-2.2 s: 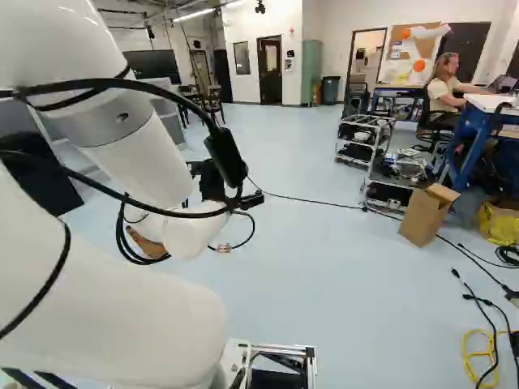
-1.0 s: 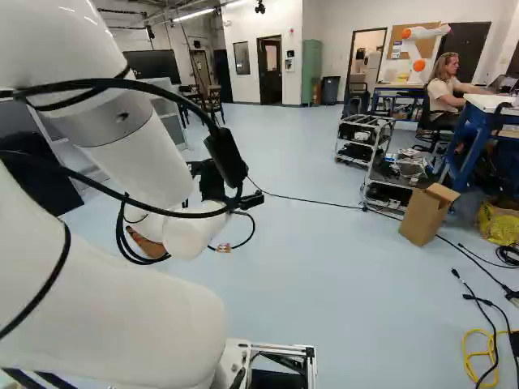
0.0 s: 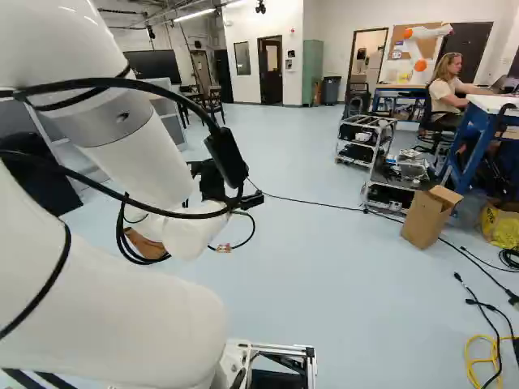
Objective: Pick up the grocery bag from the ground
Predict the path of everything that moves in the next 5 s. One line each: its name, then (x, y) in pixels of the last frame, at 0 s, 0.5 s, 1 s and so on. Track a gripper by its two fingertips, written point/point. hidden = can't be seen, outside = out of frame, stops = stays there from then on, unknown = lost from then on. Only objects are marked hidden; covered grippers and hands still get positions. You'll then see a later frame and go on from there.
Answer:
brown paper grocery bag: (150, 234) (173, 233) (195, 236) (217, 238) (220, 246) (220, 259) (221, 274) (226, 284) stops
robot's right gripper: (224, 192)/(260, 193) (224, 192)/(260, 193) (224, 192)/(260, 193) (224, 192)/(260, 193) (224, 192)/(260, 193) (224, 192)/(260, 193) (224, 192)/(260, 193) (223, 188)/(258, 188) (222, 182)/(255, 181) (220, 188)/(251, 186) (216, 195)/(246, 192)

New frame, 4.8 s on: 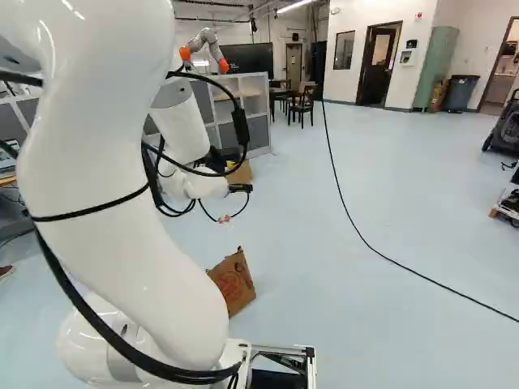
robot's right gripper: (218, 193)/(249, 191) (213, 197)/(242, 193) (211, 199)/(239, 195) (213, 208)/(240, 203) (215, 216)/(242, 212) (214, 223)/(240, 219) (211, 229)/(237, 223) (212, 234)/(238, 229) (214, 240)/(239, 235) (215, 247)/(240, 242) (217, 251)/(241, 251)

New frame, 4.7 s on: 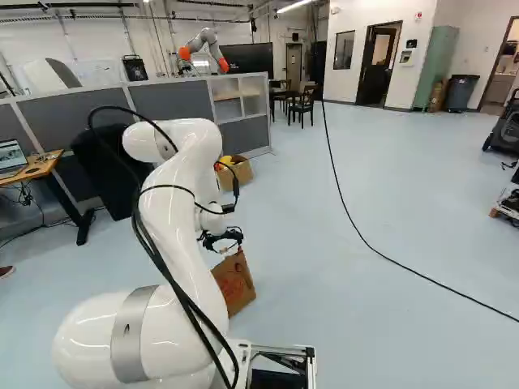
brown paper grocery bag: (226, 284) (226, 284) (226, 284) (226, 284) (226, 284) (226, 285) (226, 285) (226, 283) (226, 279) (226, 276) (225, 272)
robot's right gripper: (216, 249)/(240, 245) (217, 252)/(241, 255) (221, 255)/(240, 265) (223, 258)/(240, 272) (224, 262)/(241, 276) (225, 266)/(241, 280) (231, 272)/(236, 277) (233, 273)/(234, 274) (232, 269)/(233, 270) (231, 265)/(232, 265) (230, 260)/(231, 261)

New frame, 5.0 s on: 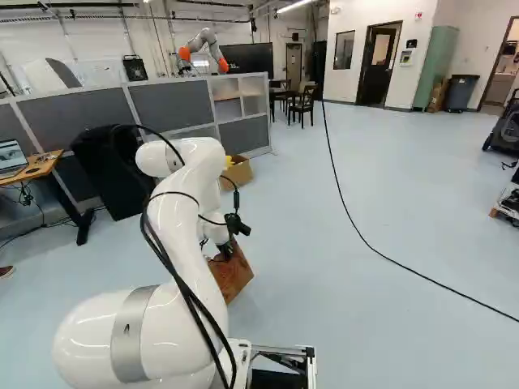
brown paper grocery bag: (225, 272) (225, 267) (224, 263) (223, 258) (222, 254) (220, 250) (219, 247) (219, 245) (221, 242) (225, 234) (229, 228)
robot's right gripper: (230, 260)/(231, 261) (229, 256)/(230, 257) (228, 251)/(229, 252) (227, 246)/(228, 247) (225, 242)/(226, 243) (224, 238)/(225, 238) (222, 234)/(224, 235) (223, 232)/(224, 233) (225, 226)/(226, 227) (228, 216)/(229, 217) (233, 204)/(235, 205)

